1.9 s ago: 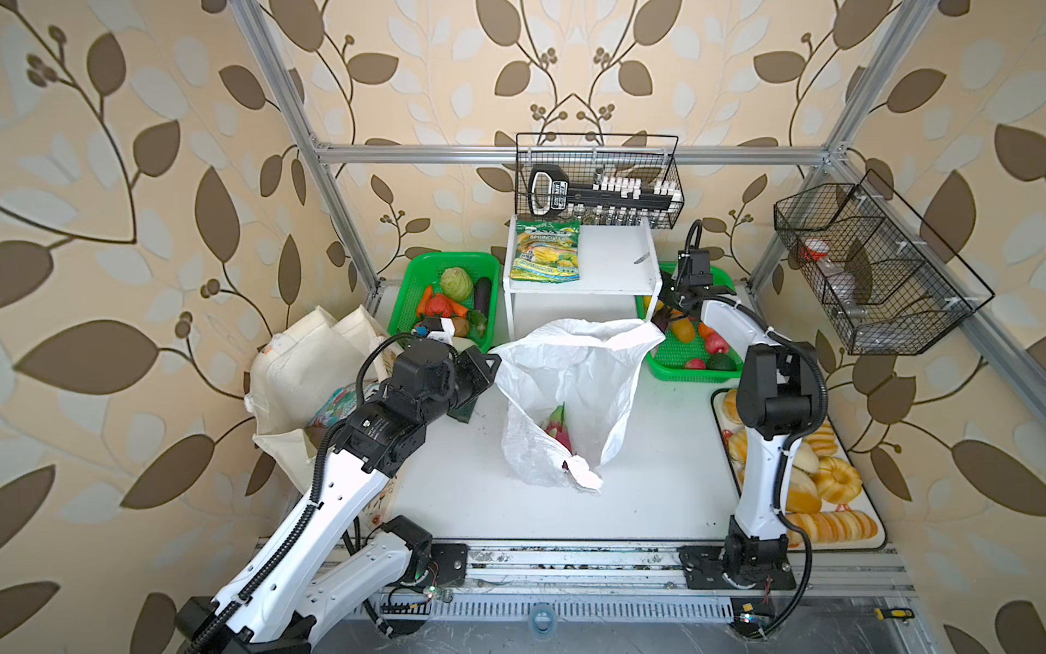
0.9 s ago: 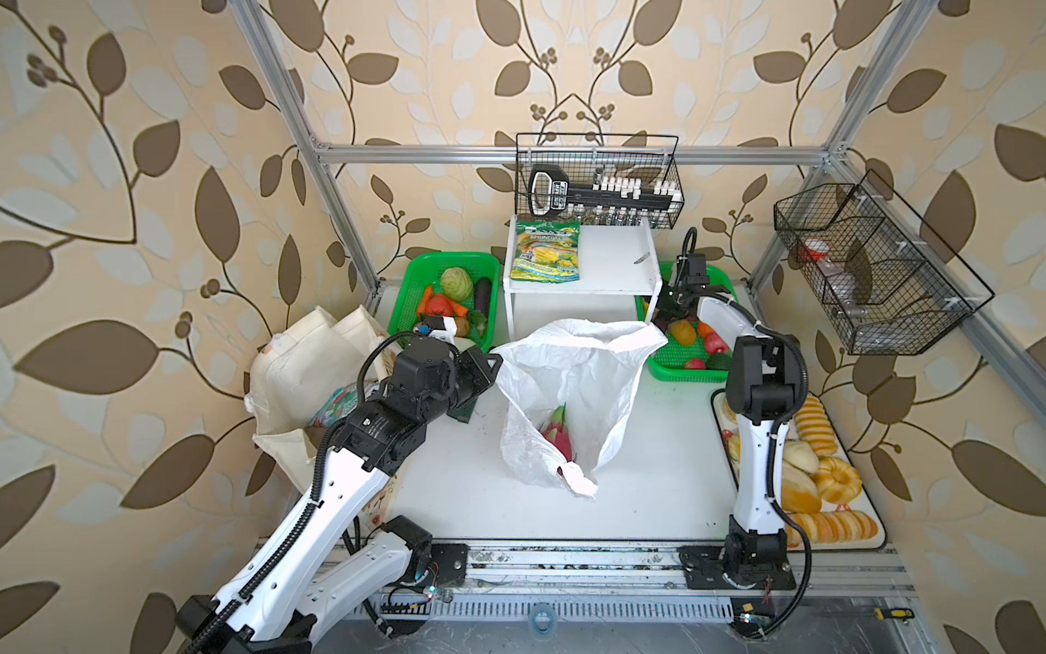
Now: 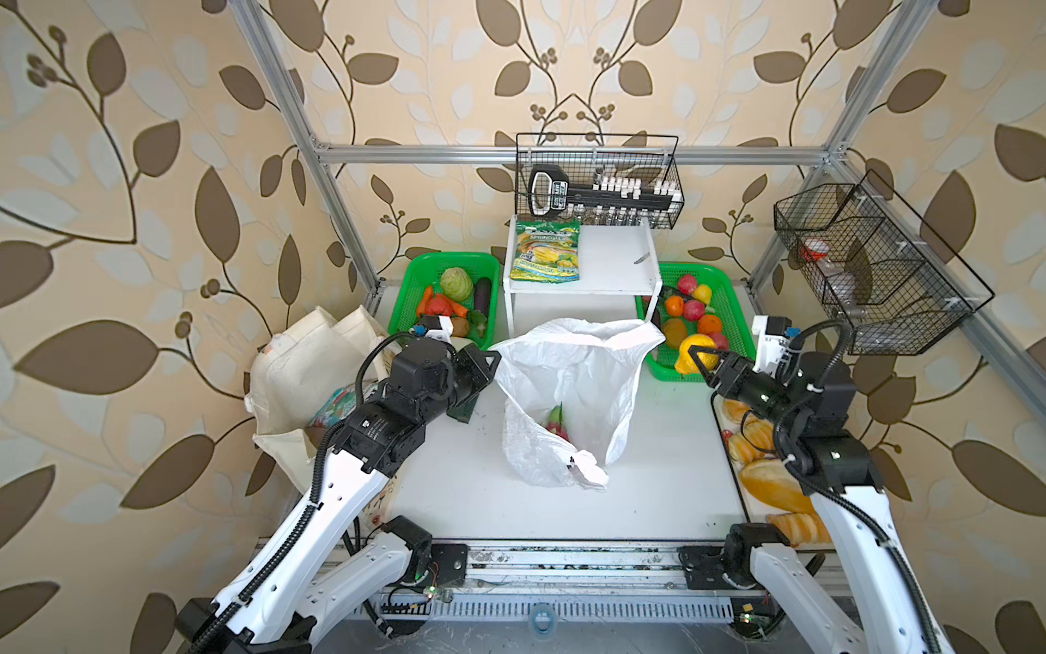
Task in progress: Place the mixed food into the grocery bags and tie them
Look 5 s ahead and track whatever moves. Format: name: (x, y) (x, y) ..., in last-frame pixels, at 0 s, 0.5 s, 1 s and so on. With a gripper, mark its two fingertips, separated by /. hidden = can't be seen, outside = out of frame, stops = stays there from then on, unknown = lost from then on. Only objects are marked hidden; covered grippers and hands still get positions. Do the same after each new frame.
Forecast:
orange-brown oval fruit: (675, 334) (675, 334) (675, 334) (675, 334) (675, 334) (675, 334) (675, 334) (675, 334) (668, 363) (658, 399) (633, 428)
robot's right gripper: (692, 349)/(706, 354) (614, 406)/(623, 388) (600, 400)/(622, 365) (689, 373)/(737, 344) (709, 353)/(742, 369) (673, 323)/(698, 335) (662, 328)/(686, 338) (667, 330)/(684, 338) (688, 309)/(706, 317) (665, 396)/(679, 399) (629, 438)/(640, 433)

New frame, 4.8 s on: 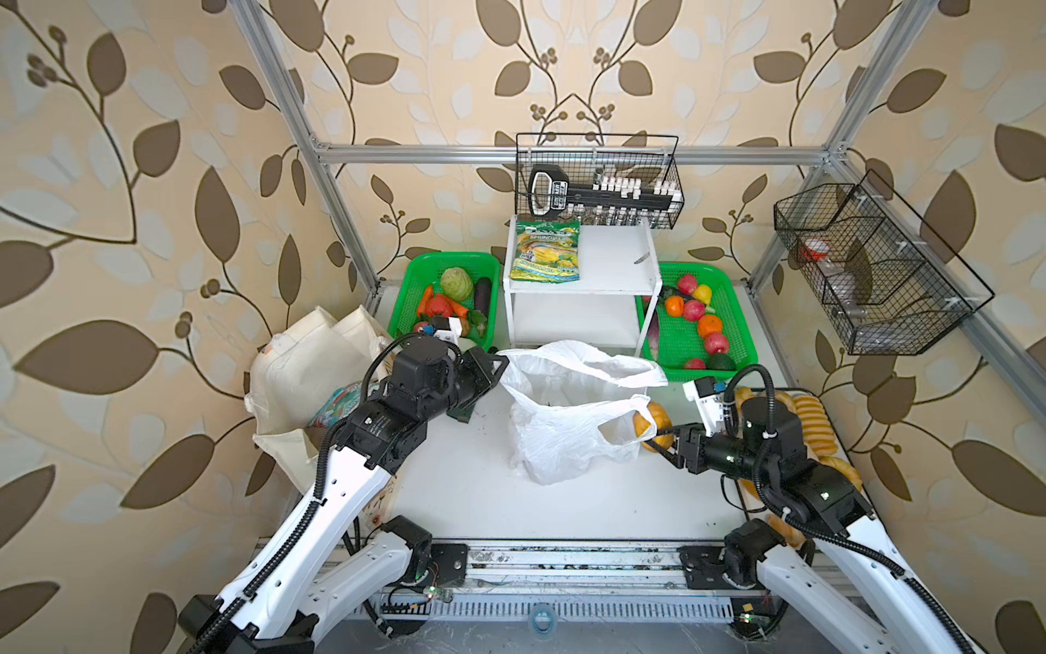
orange-brown oval fruit: (652, 423) (599, 416) (549, 397) (563, 397) (560, 397) (557, 396) (557, 396) (557, 396) (560, 397) (577, 410) (594, 422)
robot's left gripper: (506, 360)/(507, 360) (507, 361)/(507, 361) (503, 364)/(503, 363) (501, 365)/(501, 365) (495, 364)/(496, 363) (494, 364)/(495, 363) (495, 364)/(495, 363) (500, 366)/(500, 366) (504, 369)/(504, 369) (491, 358)/(512, 343) (482, 377)/(510, 363)
robot's right gripper: (645, 436)/(657, 434) (591, 414)/(608, 407) (622, 405)/(645, 388) (628, 422)/(649, 398) (622, 436)/(645, 416) (657, 403)/(689, 393) (662, 393)/(699, 377) (630, 366)/(655, 336) (624, 351)/(630, 341) (640, 357)/(641, 356) (664, 338)/(665, 338)

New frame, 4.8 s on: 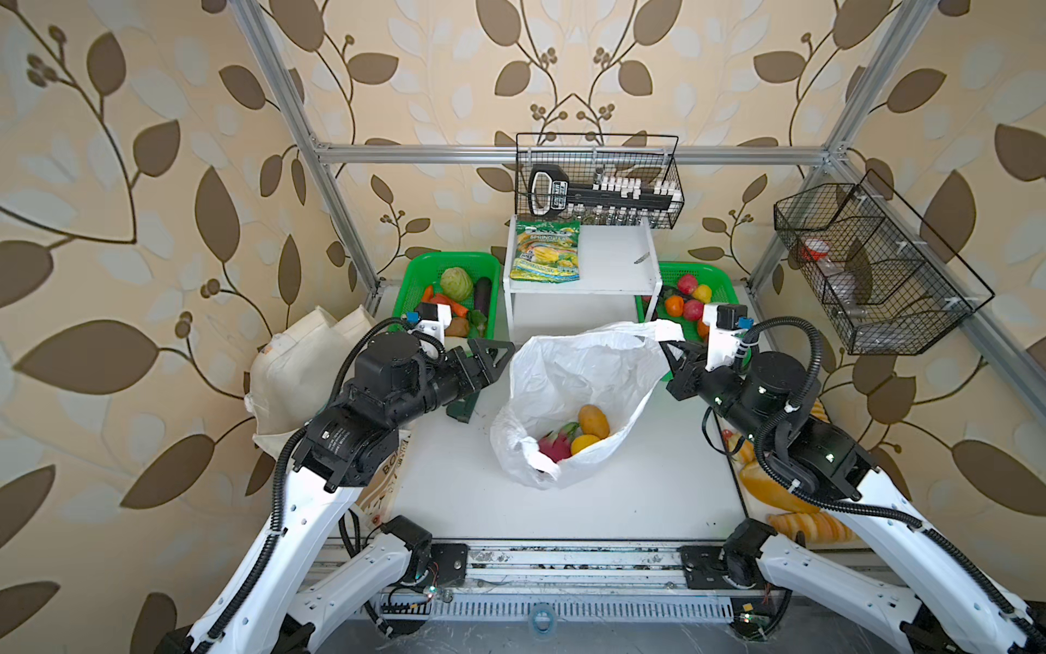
white plastic grocery bag: (577, 402) (583, 401) (583, 401) (581, 399) (570, 391) (596, 392) (611, 397) (616, 398) (601, 398) (552, 422) (545, 424)
yellow fruit: (587, 446) (593, 451) (590, 451) (592, 444) (584, 431) (606, 446) (611, 453) (613, 454) (613, 443) hidden hidden
orange-brown oval fruit: (593, 422) (597, 422) (596, 420) (594, 416) (605, 414) (629, 429) (629, 434) (630, 436) (636, 433) hidden hidden
pink dragon fruit: (557, 445) (569, 453) (568, 451) (567, 445) (550, 430) (577, 440) (590, 447) (594, 449) (580, 441) hidden hidden
robot's left gripper: (488, 362)/(513, 348) (480, 401)/(510, 391) (516, 402)/(555, 397) (529, 380)/(530, 380) (508, 330)/(508, 330) (526, 332)/(552, 333) (503, 359)/(539, 366) (578, 393)/(613, 413) (539, 359)/(539, 359) (489, 326)/(489, 326) (491, 329)/(491, 329)
robot's right gripper: (662, 339)/(663, 338) (657, 338)/(658, 338) (655, 337)/(656, 337) (663, 339)/(665, 338) (678, 367)/(679, 366) (660, 368)/(661, 368) (662, 352)/(663, 352) (661, 348)/(662, 349) (667, 355)/(668, 354) (627, 375)/(628, 375) (640, 369)/(654, 351)

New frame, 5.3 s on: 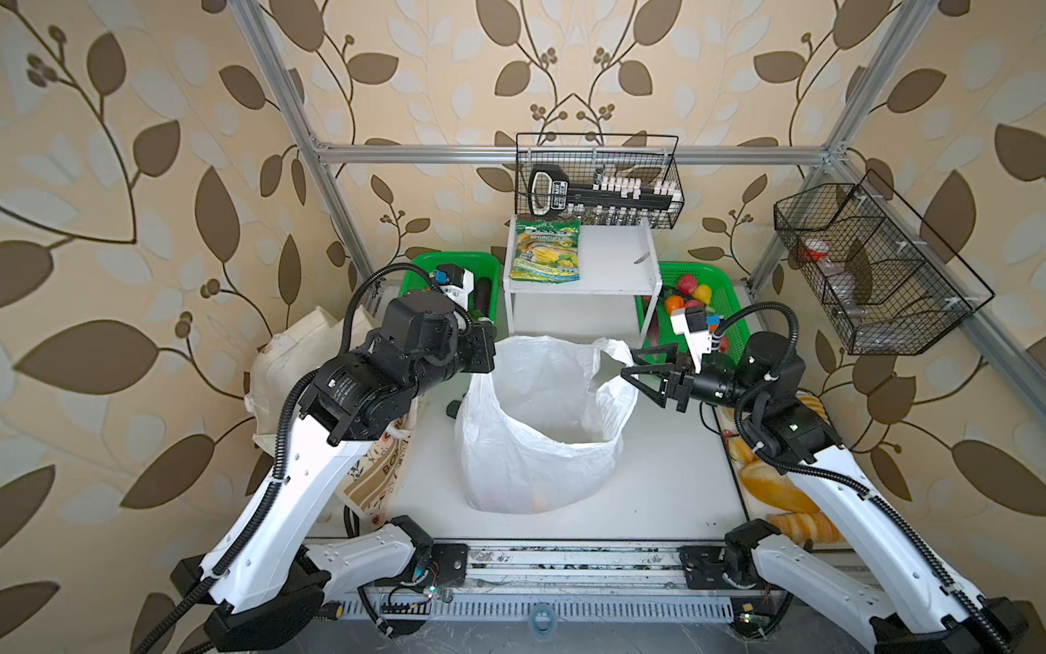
white plastic grocery bag: (543, 425) (543, 429) (540, 430) (542, 430) (544, 430) (573, 420) (573, 397) stops
robot's left gripper: (495, 332)/(495, 332) (498, 334)/(498, 334) (493, 335)/(494, 335) (495, 337)/(496, 337) (496, 337)/(496, 337) (489, 335)/(490, 335) (472, 314)/(473, 314) (480, 308)/(480, 308) (463, 301)/(502, 302) (483, 272)/(520, 277) (596, 325)/(628, 346)
robot's right gripper: (623, 372)/(630, 355) (604, 358)/(609, 345) (612, 360)/(624, 344) (605, 371)/(618, 359) (608, 384)/(615, 376) (676, 338)/(677, 338) (679, 324)/(680, 323) (643, 321)/(644, 321) (639, 309)/(640, 309) (643, 309)/(644, 309) (647, 312)/(649, 312)

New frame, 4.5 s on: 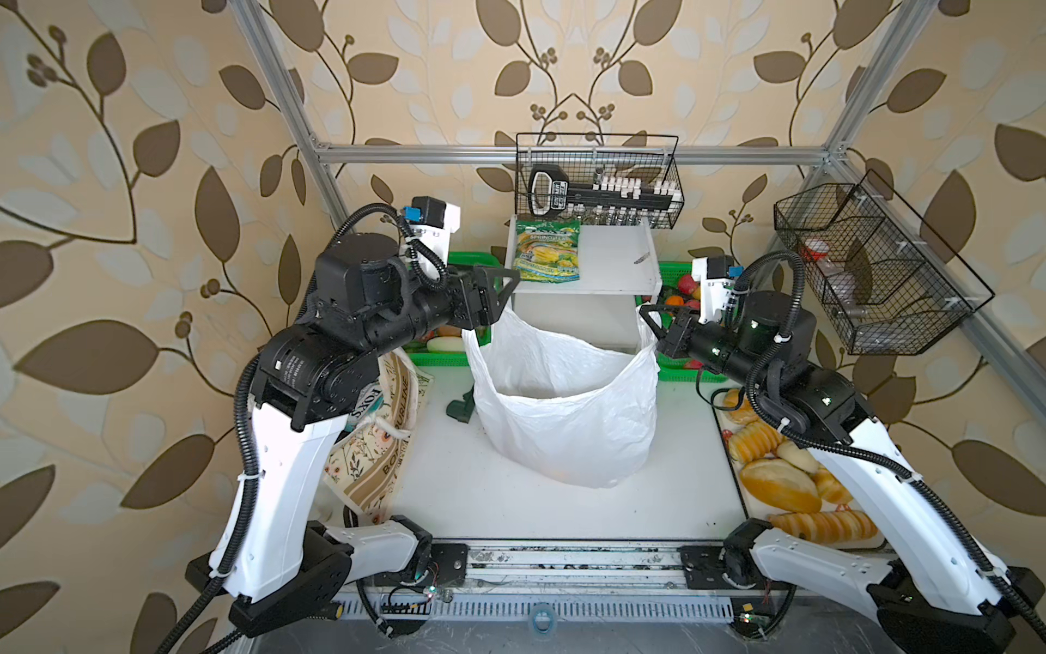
robot's left gripper: (483, 272)/(520, 277) (596, 325)/(628, 346) (628, 338)/(654, 367) (645, 341)/(660, 358) (657, 346)/(657, 347) (647, 355)/(648, 355) (646, 358)/(646, 358) (646, 358)/(646, 358) (637, 339)/(657, 361) (650, 316)/(667, 333) (659, 324)/(659, 324)
robot's right gripper: (643, 309)/(644, 309) (647, 312)/(649, 312) (651, 309)/(651, 309) (654, 310)/(654, 310) (659, 310)/(669, 312) (661, 349)/(673, 338) (642, 370)/(650, 347) (637, 371)/(639, 357) (637, 368)/(637, 364) (636, 373)/(636, 368) (635, 380)/(635, 372)

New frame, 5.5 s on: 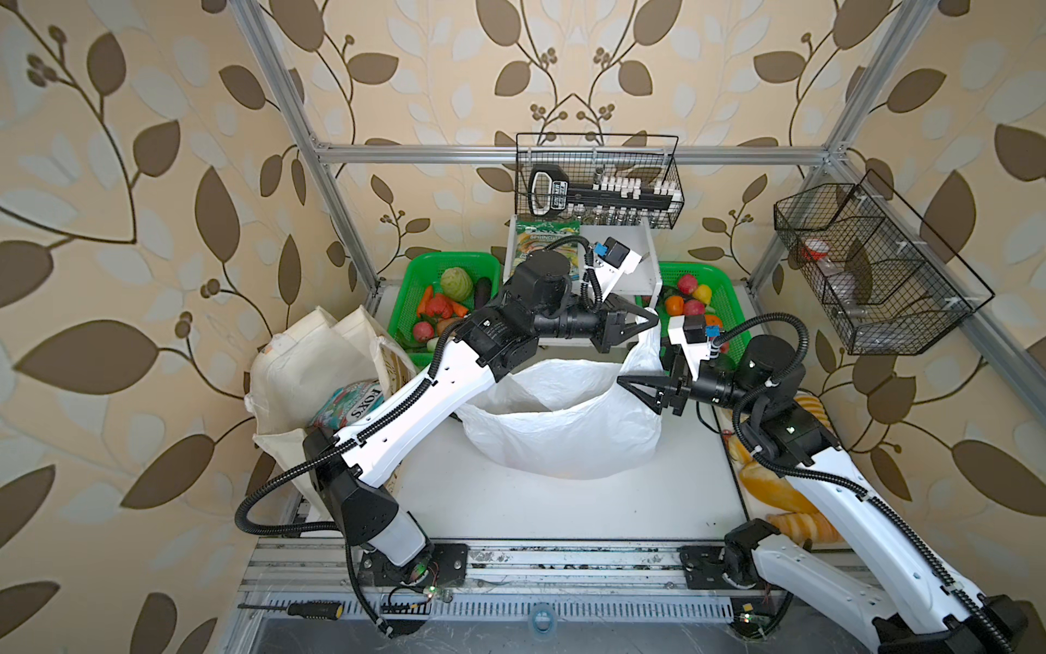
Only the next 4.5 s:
white plastic grocery bag: (562, 407) (562, 405) (562, 404) (565, 405) (576, 407) (577, 404) (579, 403) (585, 413) (594, 434) (595, 448)
robot's left gripper: (657, 320)/(658, 321) (654, 314)/(655, 314) (653, 313)/(654, 313) (635, 308)/(658, 322) (516, 278)/(558, 300) (472, 352)/(511, 367) (514, 343)/(515, 343) (514, 326)/(515, 326) (573, 354)/(573, 354) (612, 360)/(613, 361)
robot's right gripper: (618, 378)/(628, 348) (619, 363)/(633, 351) (623, 349)/(626, 347) (631, 351)/(632, 350) (634, 354)/(635, 354) (638, 352)/(638, 351) (634, 352)/(635, 352) (639, 369)/(640, 368) (602, 371)/(602, 371) (583, 386)/(584, 384)

